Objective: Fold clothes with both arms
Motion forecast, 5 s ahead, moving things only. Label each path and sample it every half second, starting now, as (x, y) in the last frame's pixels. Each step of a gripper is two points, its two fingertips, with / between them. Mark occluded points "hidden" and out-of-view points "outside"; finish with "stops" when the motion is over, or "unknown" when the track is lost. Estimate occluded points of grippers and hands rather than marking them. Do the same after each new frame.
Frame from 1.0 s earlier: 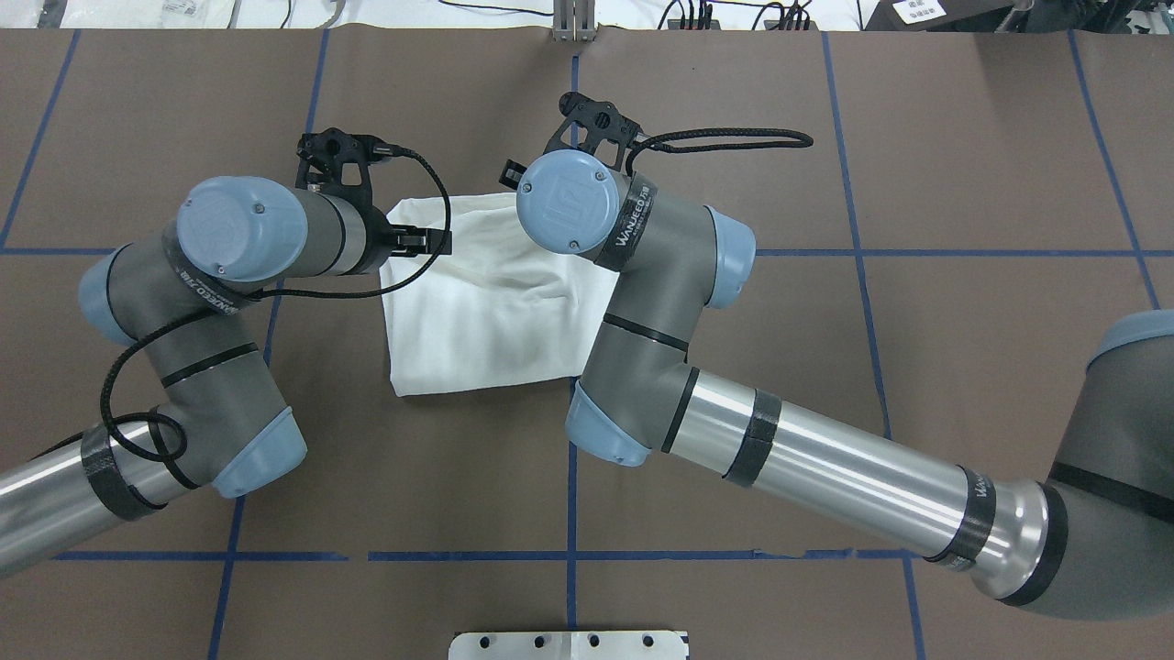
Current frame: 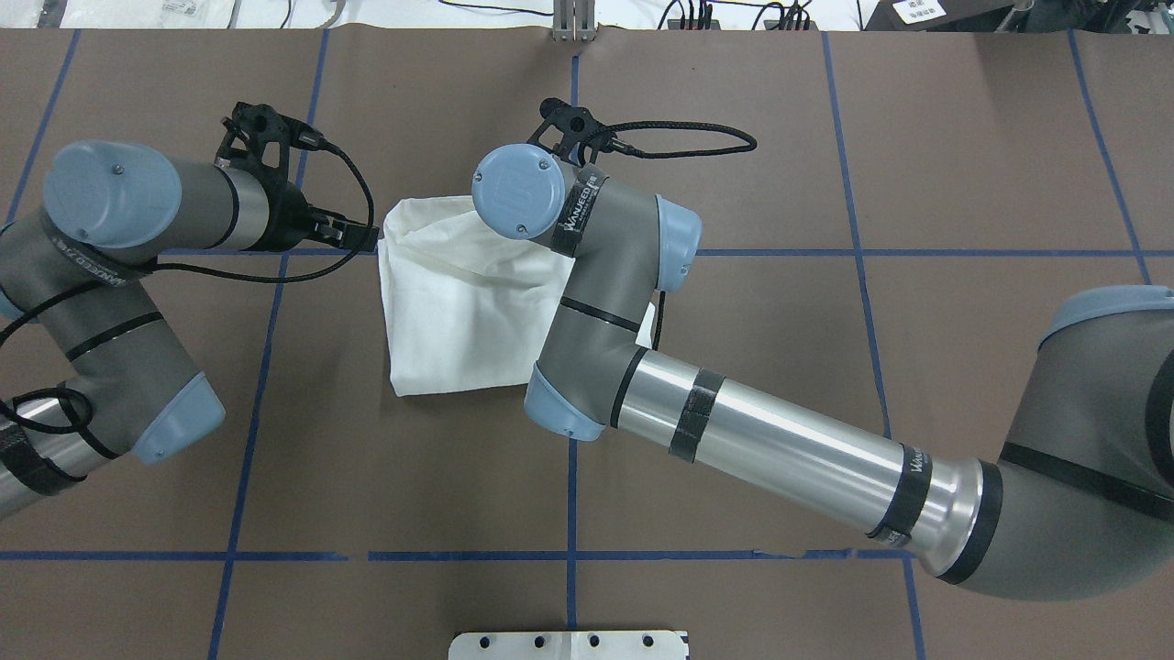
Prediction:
robot's left gripper: (315, 213)/(376, 235) (312, 214)/(374, 235) (311, 217)/(373, 236) (315, 219)/(377, 237) (354, 217)/(415, 229) (392, 213)/(453, 220) (382, 196)/(443, 202) (333, 156)/(396, 162) (237, 134)/(308, 156) outside/(42, 169) outside
robot's right gripper: (537, 192)/(575, 213) (555, 197)/(563, 201) (596, 180)/(597, 180) (566, 158)/(601, 173) (570, 139)/(634, 155) (602, 157)/(667, 171) (608, 161)/(672, 175) (608, 167)/(673, 180) (688, 173)/(759, 177) (970, 174)/(1050, 154) outside

